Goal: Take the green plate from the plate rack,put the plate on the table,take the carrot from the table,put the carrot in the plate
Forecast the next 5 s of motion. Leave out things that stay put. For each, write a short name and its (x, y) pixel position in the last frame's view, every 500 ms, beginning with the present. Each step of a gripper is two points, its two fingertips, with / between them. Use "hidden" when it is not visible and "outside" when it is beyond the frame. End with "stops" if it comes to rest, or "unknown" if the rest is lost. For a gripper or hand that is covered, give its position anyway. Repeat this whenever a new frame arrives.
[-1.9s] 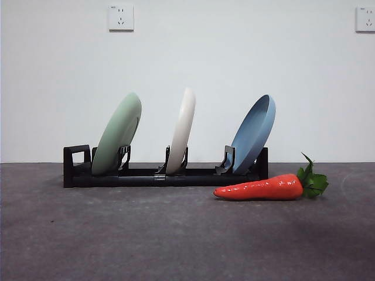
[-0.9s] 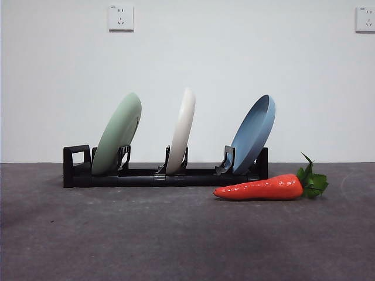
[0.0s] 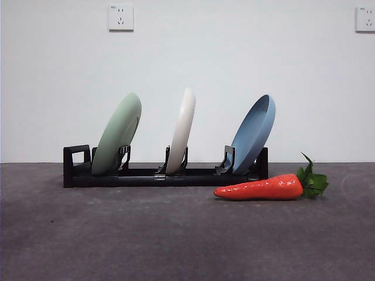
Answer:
green plate: (117, 134) (117, 134) (117, 134) (117, 134) (117, 132) (107, 67) (84, 32) (112, 146) (130, 195) (135, 213) (135, 213)
left gripper: outside outside (112, 95)/(144, 90) (117, 109)/(144, 107) (126, 113)/(136, 113) (115, 43)/(122, 44) outside (128, 142)/(132, 149) (135, 198)/(138, 209) (139, 221)/(145, 235) outside

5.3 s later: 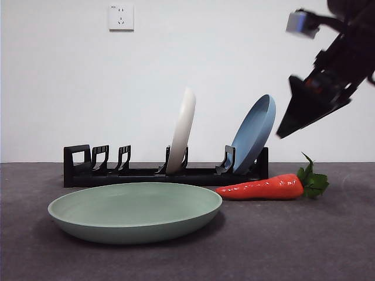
orange carrot with green leaves: (277, 186) (277, 186) (278, 188) (278, 171) (226, 124) (156, 189) (151, 202) (145, 203) stops
right gripper: (278, 136)/(283, 136) (271, 190)/(281, 186) (271, 197)/(282, 191) (262, 176)/(275, 171) (202, 125)/(222, 124) (130, 196)/(157, 191) (125, 179)/(167, 179) (124, 137)/(183, 146) (214, 27)/(269, 70) (316, 0)/(345, 27) outside

